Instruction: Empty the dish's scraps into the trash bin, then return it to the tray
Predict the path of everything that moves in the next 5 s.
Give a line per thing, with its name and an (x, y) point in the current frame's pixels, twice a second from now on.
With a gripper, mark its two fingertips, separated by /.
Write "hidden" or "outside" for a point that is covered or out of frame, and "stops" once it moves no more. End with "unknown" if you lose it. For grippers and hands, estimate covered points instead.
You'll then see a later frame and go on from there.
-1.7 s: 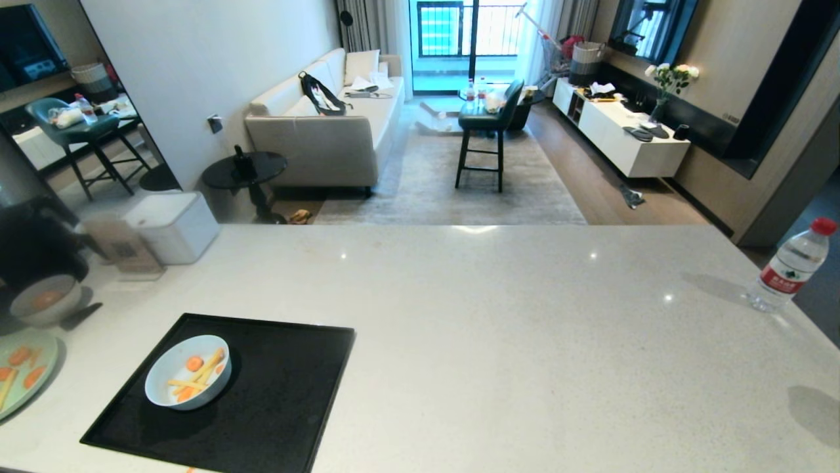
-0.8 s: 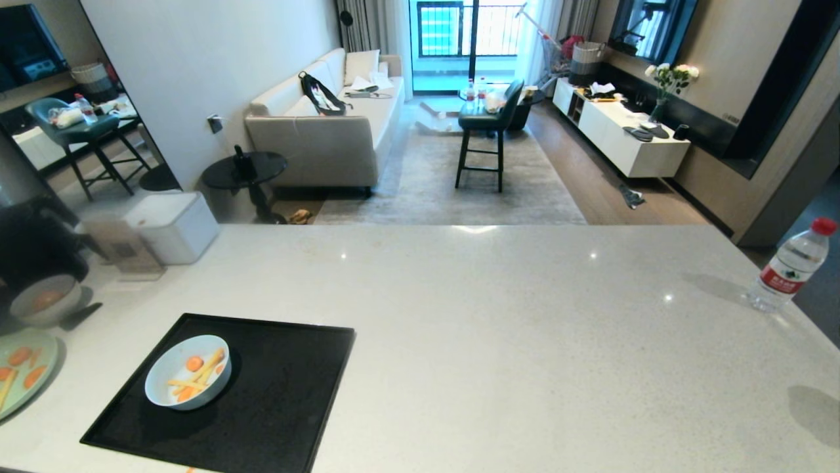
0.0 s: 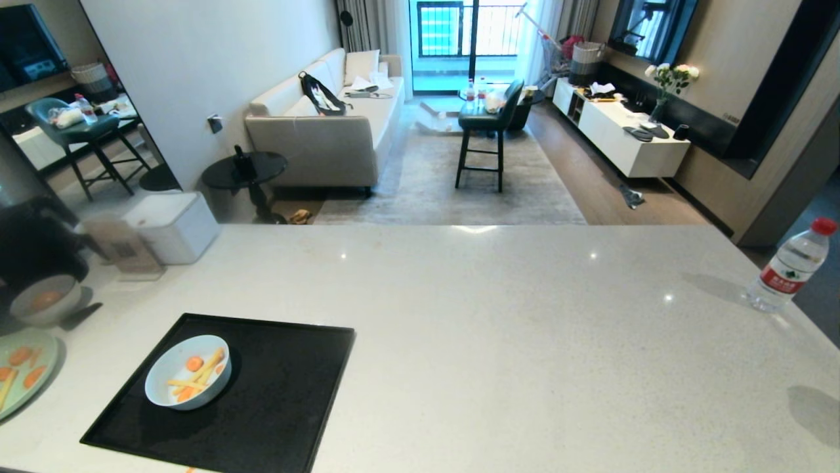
robot's left gripper: outside outside (0, 418)/(3, 418) (49, 332)/(52, 332) (83, 312)/(85, 312) (88, 345)/(125, 351) (101, 353)/(153, 364) (122, 354)/(176, 367) (130, 357)/(184, 369) (124, 357)/(178, 369) (112, 361)/(168, 373)

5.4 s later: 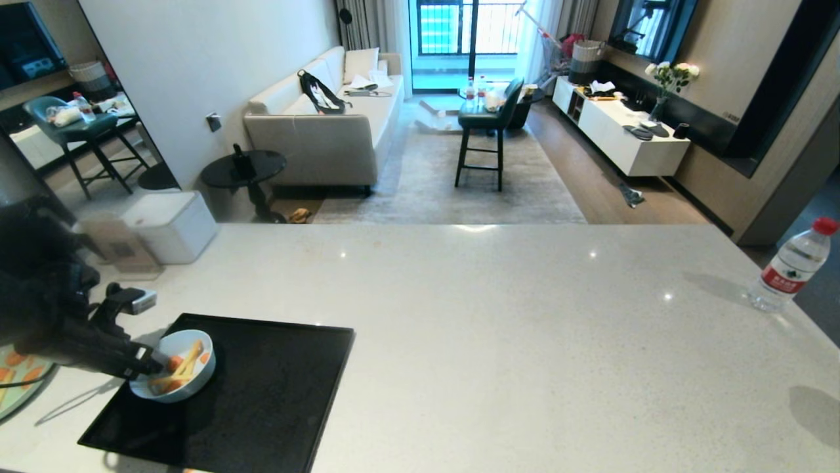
light blue bowl with food scraps: (172, 367) (161, 371) (165, 379) (150, 391) (133, 404) (109, 413) (117, 446) (137, 469) (153, 472) stops
robot's left gripper: (122, 368)/(155, 374) (132, 384)/(134, 384) (138, 387)/(140, 387) (124, 390)/(126, 390) (102, 409)/(104, 409) (68, 411)/(70, 412) outside outside outside outside outside

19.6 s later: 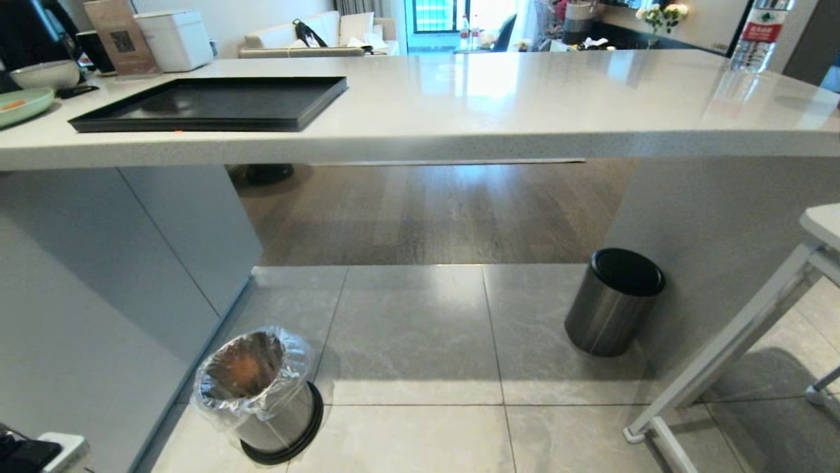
light blue bowl with food scraps: hidden hidden hidden hidden hidden hidden hidden (172, 472) (186, 472) (194, 471) (198, 464)
robot's left gripper: outside outside outside outside outside outside outside outside outside outside (158, 468)/(160, 469)

